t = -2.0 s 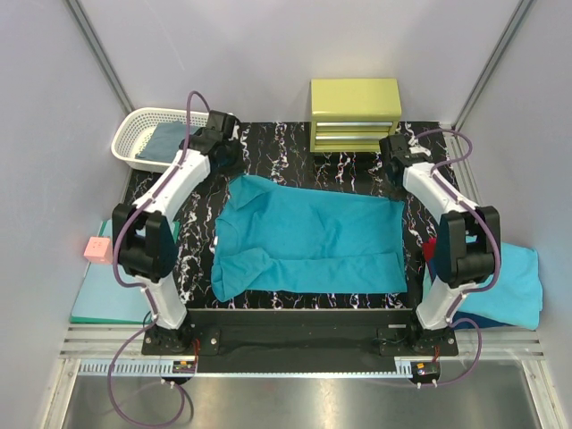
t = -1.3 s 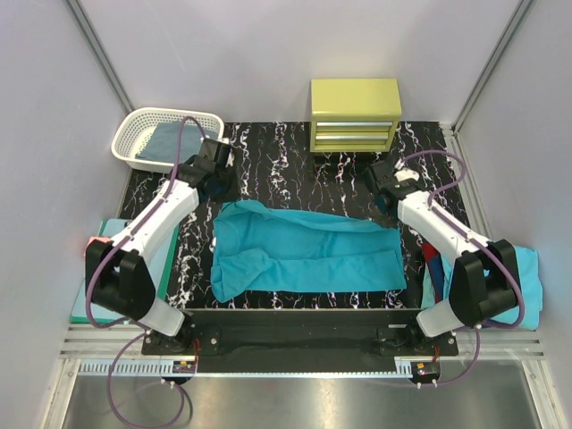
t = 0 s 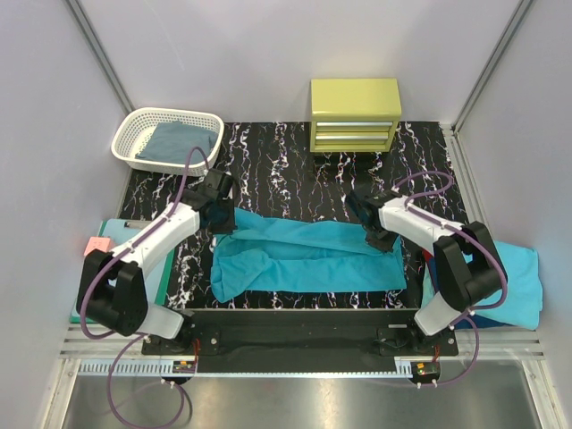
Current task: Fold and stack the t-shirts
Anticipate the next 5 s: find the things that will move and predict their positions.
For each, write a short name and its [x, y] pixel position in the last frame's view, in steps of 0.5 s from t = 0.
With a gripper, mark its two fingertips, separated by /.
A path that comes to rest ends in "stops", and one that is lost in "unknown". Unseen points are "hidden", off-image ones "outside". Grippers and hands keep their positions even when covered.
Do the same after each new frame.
robot's left gripper: [230, 231]/[230, 231] [230, 238]/[232, 237] [225, 221]/[242, 219] [239, 229]/[245, 228] [236, 240]/[240, 240] [226, 234]/[240, 232] [235, 231]/[247, 231] [244, 226]/[249, 225] [239, 227]/[248, 226] [237, 235]/[249, 234] [245, 243]/[249, 243]
robot's right gripper: [386, 251]/[386, 251] [385, 255]/[387, 256] [374, 216]/[374, 216] [371, 231]/[371, 231] [375, 234]/[375, 234] [359, 221]/[366, 224] [348, 215]/[355, 217] [348, 221]/[354, 222] [348, 222]/[354, 223] [343, 229]/[348, 230] [342, 231]/[347, 232]

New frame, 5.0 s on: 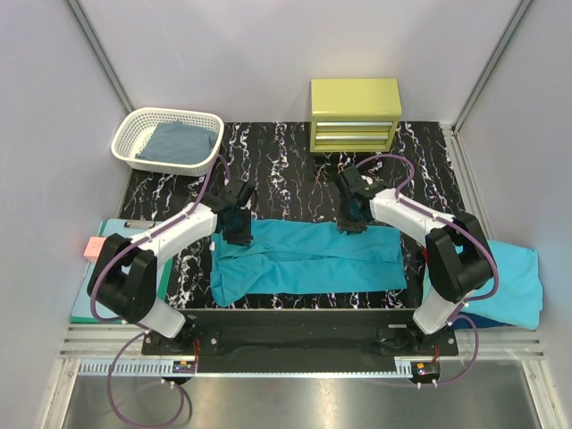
robot's left gripper: [245, 244]/[249, 244] [240, 247]/[252, 246] [247, 251]/[258, 251] [250, 251]/[250, 251] [254, 249]/[254, 249] [247, 270]/[247, 270] [230, 259]/[258, 260] [249, 254]/[254, 254] [244, 250]/[251, 250] [244, 242]/[252, 242] [238, 222]/[257, 222]
robot's right gripper: [342, 231]/[347, 232] [343, 236]/[349, 237] [345, 239]/[350, 240] [346, 241]/[351, 242] [346, 241]/[351, 242] [346, 240]/[351, 241] [346, 240]/[351, 241] [346, 240]/[351, 241] [353, 245]/[355, 246] [355, 251]/[359, 252] [356, 242]/[363, 244]

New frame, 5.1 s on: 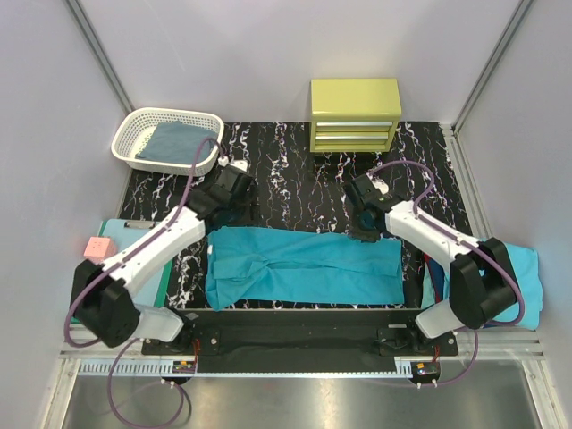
teal t-shirt: [299, 265] [299, 265] [305, 257] [313, 241] [313, 224] [313, 218] [313, 222] [305, 230] [296, 231] [295, 230] [301, 233]
robot's left gripper: [237, 219]/[257, 219] [231, 261]/[252, 261] [243, 262]/[260, 262] [252, 232]/[268, 232] [256, 207]/[271, 207] [253, 205]/[269, 205] [253, 200]/[269, 200] [258, 191]/[276, 192] [271, 189]/[288, 191] [261, 184]/[280, 187] [253, 195]/[272, 197]
robot's right gripper: [354, 238]/[362, 240] [363, 262]/[371, 264] [358, 255]/[365, 257] [366, 256]/[373, 258] [359, 232]/[365, 233] [375, 234]/[380, 235] [369, 247]/[375, 248] [340, 278]/[346, 277] [306, 283]/[313, 283] [313, 255]/[325, 254] [331, 252]/[345, 251]

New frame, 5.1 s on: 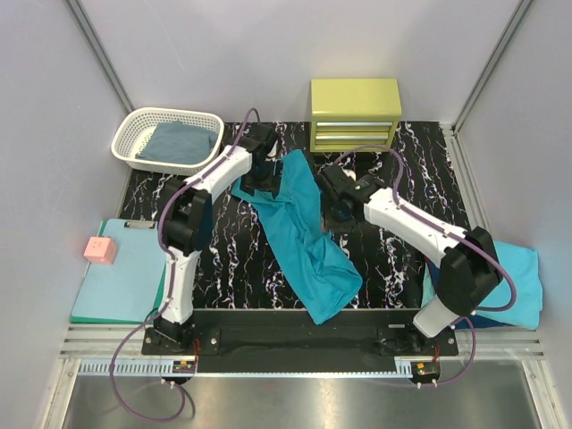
teal t-shirt: [302, 234] [300, 234] [300, 234] [300, 234] [302, 230] [298, 225] [293, 221] [290, 217] stops
robot's left gripper: [254, 195]/[275, 197] [255, 196]/[276, 198] [250, 205]/[271, 207] [249, 208]/[268, 209] [262, 197]/[278, 198] [260, 180]/[275, 179] [247, 178]/[273, 176] [257, 233]/[285, 236] [255, 226]/[283, 229] [250, 225]/[278, 226] [248, 228]/[276, 229]
robot's right gripper: [326, 233]/[341, 233] [333, 208]/[347, 210] [315, 186]/[328, 187] [303, 184]/[311, 185] [308, 182]/[315, 183] [317, 179]/[324, 180] [320, 169]/[336, 172] [322, 239]/[336, 238] [305, 273]/[321, 268] [305, 278]/[319, 271] [308, 277]/[312, 275]

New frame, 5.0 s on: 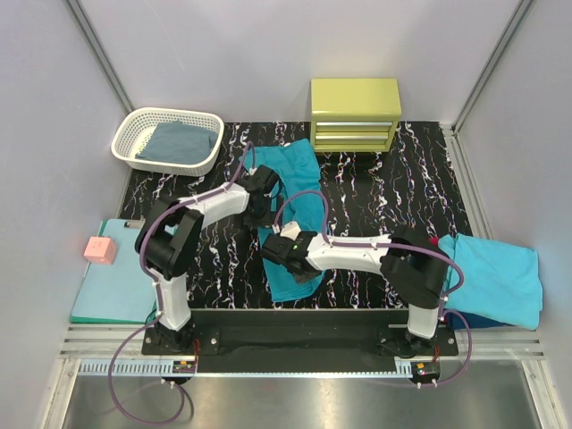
robot's left gripper: [248, 229]/[275, 230] [253, 219]/[280, 221] [247, 217]/[275, 219] [239, 211]/[268, 213] [245, 200]/[273, 202] [252, 199]/[279, 200] [252, 196]/[278, 196] [252, 194]/[278, 194] [250, 174]/[277, 173] [244, 194]/[271, 192] [248, 207]/[274, 205]
robot's right gripper: [307, 276]/[313, 274] [303, 287]/[303, 287] [296, 278]/[311, 272] [300, 253]/[308, 250] [292, 260]/[299, 257] [286, 272]/[292, 269] [289, 284]/[295, 281] [290, 296]/[297, 293] [262, 251]/[280, 245] [303, 194]/[318, 192] [300, 207]/[312, 204]

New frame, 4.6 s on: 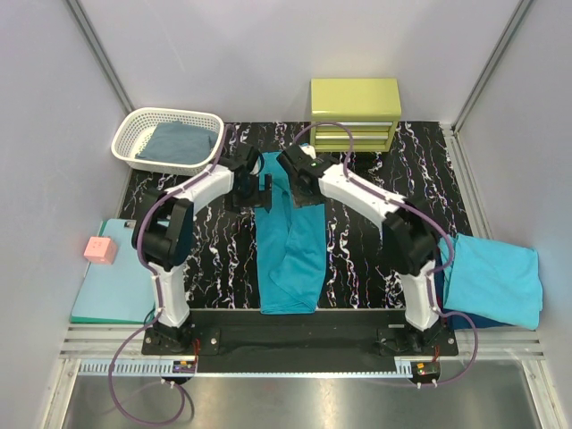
teal t-shirt: [289, 228] [289, 228] [289, 225] [285, 217] [284, 214] stops
robot's left gripper: [241, 212]/[269, 210] [250, 207]/[276, 206] [257, 205]/[283, 204] [253, 194]/[279, 193] [255, 180]/[283, 179] [262, 191]/[280, 191] [269, 194]/[274, 194] [266, 194]/[277, 194] [261, 193]/[281, 192] [268, 182]/[269, 182] [262, 192]/[270, 192]
robot's right gripper: [302, 205]/[316, 202] [300, 208]/[311, 206] [300, 210]/[311, 209] [297, 198]/[306, 197] [297, 199]/[306, 198] [306, 260]/[306, 260] [295, 264]/[295, 264] [291, 265]/[291, 265] [292, 267]/[292, 267] [295, 271]/[295, 271] [295, 271]/[295, 271]

